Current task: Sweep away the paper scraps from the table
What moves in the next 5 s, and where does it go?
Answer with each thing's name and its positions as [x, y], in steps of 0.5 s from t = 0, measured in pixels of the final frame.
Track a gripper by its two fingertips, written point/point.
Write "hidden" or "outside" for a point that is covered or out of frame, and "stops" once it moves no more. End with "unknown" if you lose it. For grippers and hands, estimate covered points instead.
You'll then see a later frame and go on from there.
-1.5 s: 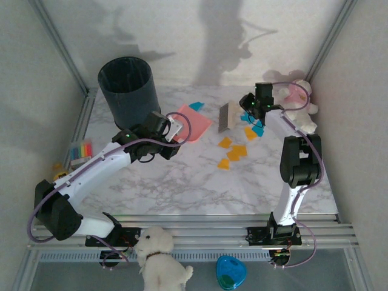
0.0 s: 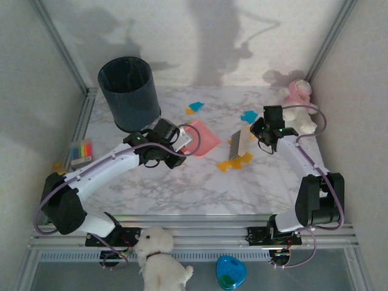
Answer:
pink dustpan: [199, 139] [200, 153] [201, 166] [202, 174] stops
beige hand brush: [241, 142] [250, 147] [260, 151] [262, 155] [253, 158] [243, 160] [234, 160] [224, 158] [222, 159] stops
orange paper scrap: [233, 142] [234, 143] [235, 143] [235, 144] [234, 144] [232, 142] [227, 142] [217, 143] [214, 144] stops
orange paper scrap: [245, 157] [245, 157] [245, 157] [244, 158] [240, 160] [235, 162] [229, 164] [219, 166] [215, 167] [213, 167] [211, 167]
orange paper scrap: [235, 162] [235, 162] [235, 161] [234, 161] [233, 162] [231, 164] [227, 167] [218, 170] [215, 171] [213, 172] [212, 172]
orange paper scrap: [223, 166] [223, 166] [223, 166] [223, 166] [223, 166] [222, 167] [218, 168] [209, 171] [205, 172] [204, 172] [202, 173]
small blue paper scrap: hidden hidden hidden [238, 151] [237, 151] hidden hidden [209, 149] [208, 150] stops
robot's left gripper: [179, 154]/[183, 158] [183, 168]/[185, 172] [182, 177]/[184, 182] stops
robot's right gripper: [255, 128]/[258, 131] [260, 124]/[264, 127] [269, 131]/[274, 131] [263, 135]/[268, 136] [249, 137]/[254, 137] [236, 142]/[241, 142] [229, 144]/[234, 144] [223, 143]/[228, 143] stops

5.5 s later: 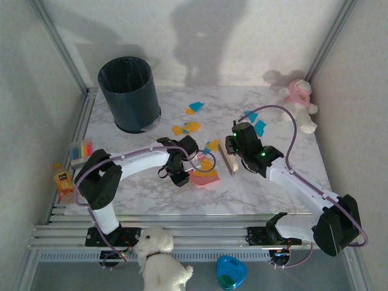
pink dustpan: [202, 171] [194, 167] [194, 166] [193, 165] [193, 165] [194, 165] [194, 165] [194, 165] [194, 165] [194, 165] [194, 161]
beige hand brush: [229, 158] [234, 143] [226, 139] [218, 138] [212, 144] [210, 148] [218, 146] [213, 150] [207, 155] [206, 155] [212, 153]
orange paper scrap: [213, 145] [214, 145] [214, 146] [213, 147] [206, 152] [199, 157] stops
orange paper scrap: [207, 166] [199, 162] [198, 161] [198, 160] [197, 161] [196, 165] stops
orange paper scrap: [209, 172] [201, 167] [200, 166] [200, 165] [200, 166] [198, 169] stops
orange paper scrap: [199, 172] [191, 168] stops
small blue paper scrap: [206, 151] [206, 150] [206, 150] [205, 151] [202, 154] [199, 154] stops
robot's left gripper: [179, 178]/[182, 182] [172, 176]/[175, 179] [171, 175]/[174, 178] [172, 173]/[175, 177] [172, 174]/[175, 178] [172, 174]/[175, 177] stops
robot's right gripper: [230, 140]/[235, 140] [234, 125]/[238, 125] [224, 120]/[228, 119] [214, 124]/[218, 123] [207, 129]/[211, 127] [205, 132]/[210, 130] [215, 128]/[220, 127] [210, 134]/[214, 133] [204, 138]/[208, 137] [204, 139]/[208, 138] [211, 134]/[215, 134]

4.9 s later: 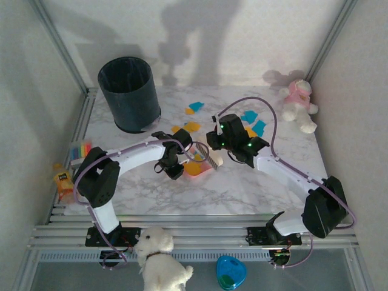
pink dustpan: [195, 162] [192, 155] [194, 138] [192, 112] [181, 89] [164, 76] [148, 63] [142, 58] [142, 55] [141, 55] [139, 57]
beige hand brush: [209, 153] [232, 148] [240, 150] [240, 152] [239, 153] [238, 154] [237, 154] [236, 155] stops
orange paper scrap: [198, 158] [197, 150] [199, 133] [198, 106] [185, 83] [166, 70] [146, 57] [138, 55] [138, 56] [138, 60] [138, 69]
orange paper scrap: [194, 165] [193, 158] [195, 141] [194, 115] [182, 92] [164, 78] [147, 65] [139, 61] [138, 60] hidden hidden
orange paper scrap: [195, 169] [195, 161] [197, 145] [194, 120] [183, 96] [165, 82] [148, 69] [139, 63] [138, 63] hidden hidden
orange paper scrap: [190, 168] [189, 161] [190, 144] [188, 119] [177, 97] [160, 84] [144, 72] [137, 66] [136, 65] hidden hidden
small blue paper scrap: [198, 155] [196, 146] [199, 128] [198, 101] [185, 76] [165, 64] [144, 51] [137, 50] hidden hidden [134, 65]
robot's left gripper: [172, 172]/[176, 175] [173, 165]/[176, 168] [176, 151]/[180, 154] [176, 132]/[180, 135] [165, 105]/[169, 107] [153, 92]/[157, 93] [142, 85]/[145, 84] [145, 82]/[147, 79] [145, 78]/[146, 75] stops
robot's right gripper: [210, 136]/[214, 135] [233, 132]/[238, 132] [243, 135]/[248, 135] [242, 136]/[247, 136] [241, 136]/[246, 137] [240, 137]/[245, 138] [240, 138]/[244, 138] [239, 139]/[244, 139] stops

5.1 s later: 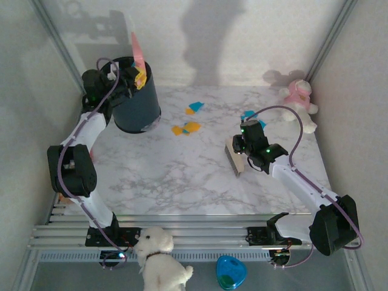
pink dustpan: [138, 57] [134, 56] [138, 53] [155, 62] [176, 86] [197, 109] [208, 130] [211, 145] [211, 156] [209, 164] [209, 163]
beige hand brush: [235, 157] [235, 157] [235, 156] [240, 154] [248, 153] [256, 151] [268, 148] [273, 134] [271, 121] [266, 116] [257, 119]
robot's left gripper: [146, 77]/[145, 72] [143, 73]/[140, 69] [145, 72]/[144, 68] [162, 78]/[164, 76] [173, 103]/[178, 103] [181, 124]/[186, 126] [187, 144]/[191, 147] [189, 154]/[192, 158] [190, 163]/[193, 167] [188, 172]/[190, 176] [188, 169]/[191, 173]
robot's right gripper: [237, 140]/[242, 140] [237, 140]/[242, 140] [237, 140]/[242, 140] [239, 138]/[244, 138] [244, 136]/[249, 137] [257, 134]/[261, 135] [275, 132]/[280, 133] [275, 117]/[280, 118] [270, 102]/[274, 102] [261, 103]/[266, 102] [250, 106]/[254, 105]

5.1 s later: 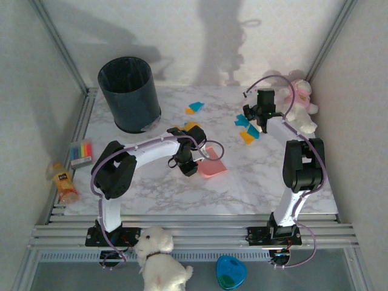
beige hand brush: [255, 120] [249, 132] [246, 137] [249, 143] [252, 149] [248, 152] [239, 154] [234, 155] stops
orange paper scrap: [247, 138] [239, 150] [233, 158] [233, 158] [233, 158] [231, 160] [227, 164] [223, 166] [220, 167] [217, 168] [216, 166]
blue paper scrap: [253, 132] [244, 143] [240, 150] [240, 150] [240, 150] [235, 152] [228, 155] [223, 157] [219, 158] [216, 158] [215, 157]
jagged blue paper scrap: [242, 121] [229, 129] [227, 133] stops
robot's right gripper: [247, 108]/[251, 107] [239, 120]/[243, 118] [242, 123]/[246, 121] [254, 126]/[259, 125] [249, 132]/[254, 131] [244, 135]/[249, 134] [237, 137]/[242, 137] [229, 138]/[234, 137] [232, 135]/[236, 135] [234, 140]/[239, 139] [227, 141]/[232, 140]

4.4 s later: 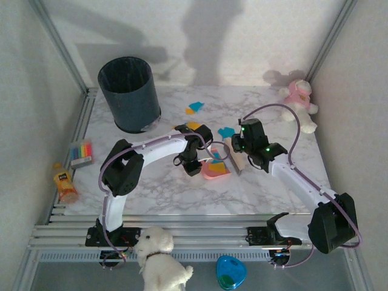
pink dustpan: [213, 164] [212, 163] [212, 162] [207, 157] [205, 155] stops
beige hand brush: [235, 156] [234, 155] [233, 155] [249, 145] [252, 132] [243, 128] [232, 127] [223, 132] [218, 140] [218, 143] [224, 144]
orange paper scrap: [217, 168] [216, 166] [216, 165] [210, 159] [208, 158] [207, 157] [207, 156] [206, 156] [202, 159] stops
blue paper scrap: [216, 158] [216, 157] [215, 156] [209, 151] [207, 149] [206, 149] [206, 148] [204, 148] [201, 151] stops
jagged blue paper scrap: [227, 133] [227, 133] [227, 133] [227, 133] [227, 133] [226, 134] [225, 135] [215, 141] [210, 147] [209, 151] [209, 152]
robot's left gripper: [191, 169]/[193, 173] [191, 169]/[193, 173] [190, 167]/[192, 171] [184, 163]/[187, 166] stops
robot's right gripper: [235, 139]/[240, 139] [227, 141]/[232, 140] [233, 138]/[237, 138] [251, 127]/[255, 127] [252, 113]/[257, 113] [243, 109]/[247, 109] [228, 113]/[232, 112] [218, 118]/[222, 117] [215, 124]/[219, 123] [215, 126]/[220, 125] [223, 126]/[227, 125]

